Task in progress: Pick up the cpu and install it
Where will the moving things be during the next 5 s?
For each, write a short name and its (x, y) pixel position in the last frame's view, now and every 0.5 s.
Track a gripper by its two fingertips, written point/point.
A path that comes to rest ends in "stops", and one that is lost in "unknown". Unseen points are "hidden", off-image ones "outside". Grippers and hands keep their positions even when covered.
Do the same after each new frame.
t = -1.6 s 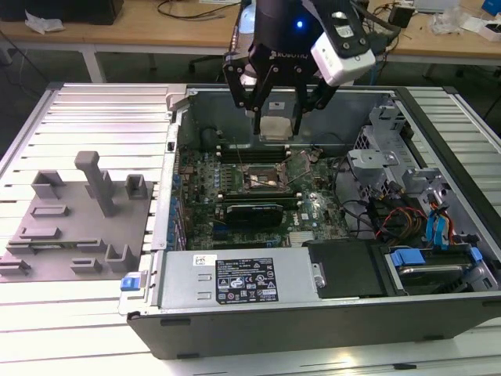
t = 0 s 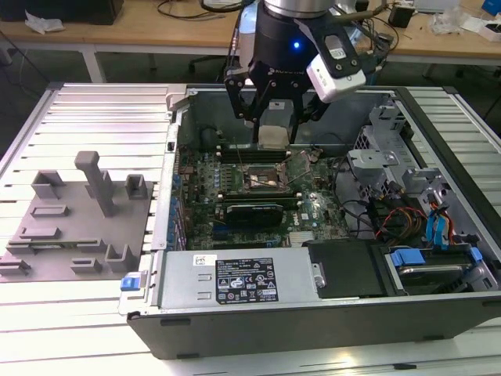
silver square CPU: (273, 138) (272, 140) (270, 142) (269, 145) (267, 147) (266, 150) stops
gripper: (287, 142)/(256, 141) (286, 148)/(256, 147) (284, 149)/(255, 148) (281, 149)/(253, 149) (280, 151)/(253, 151) (278, 156)/(252, 155) stops

